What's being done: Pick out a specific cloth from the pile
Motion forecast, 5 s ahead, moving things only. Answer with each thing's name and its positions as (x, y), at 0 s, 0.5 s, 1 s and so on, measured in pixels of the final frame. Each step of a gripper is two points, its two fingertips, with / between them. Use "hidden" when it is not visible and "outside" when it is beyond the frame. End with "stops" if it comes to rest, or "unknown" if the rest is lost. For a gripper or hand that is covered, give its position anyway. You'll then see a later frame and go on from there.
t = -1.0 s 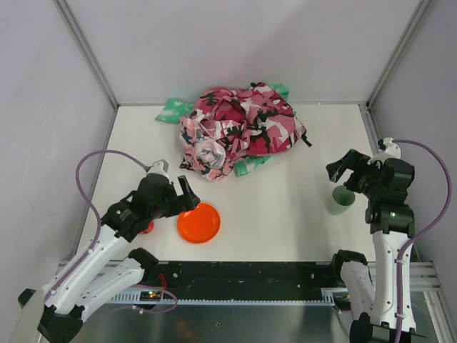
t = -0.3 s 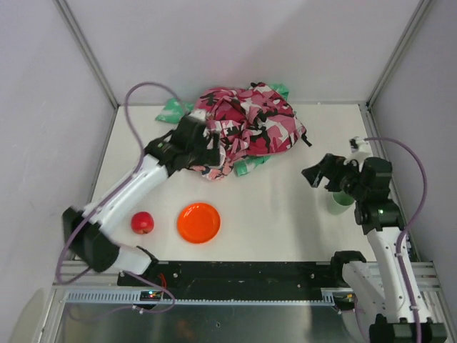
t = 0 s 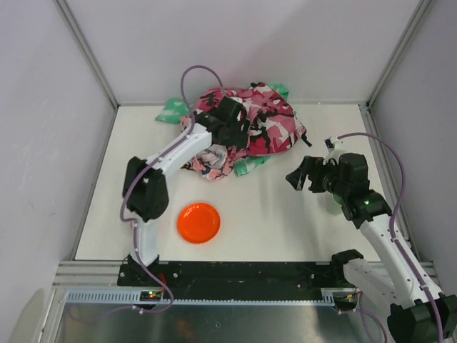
pink camouflage cloth: (250, 121) (249, 121) (251, 123) (257, 127) (257, 129) (209, 134) stops
light pink patterned cloth: (206, 149) (207, 149) (210, 151) (219, 162) (219, 170) (203, 186) stops
green and white cloth: (236, 127) (236, 127) (236, 128) (242, 131) (257, 136) (263, 136) stops
white cloth: hidden hidden hidden hidden hidden (269, 138) (271, 140) (267, 139) (271, 60) (356, 42) (350, 134)
left gripper: (246, 143)/(235, 146) (261, 145)/(250, 149) (262, 150)/(253, 154) (261, 153)/(252, 155) (242, 119)/(234, 122) (187, 112)/(181, 115) (204, 121)/(190, 126) (195, 152)/(182, 157) (189, 165)/(176, 170) (189, 169)/(176, 174) (189, 169)/(176, 174)
right gripper: (289, 182)/(310, 190) (292, 183)/(311, 192) (294, 183)/(311, 192) (292, 179)/(309, 188) (291, 178)/(308, 187) (274, 170)/(289, 176) (276, 137)/(288, 144) (262, 134)/(271, 138) (281, 63)/(287, 67) (364, 49)/(369, 54) (355, 118)/(362, 123)

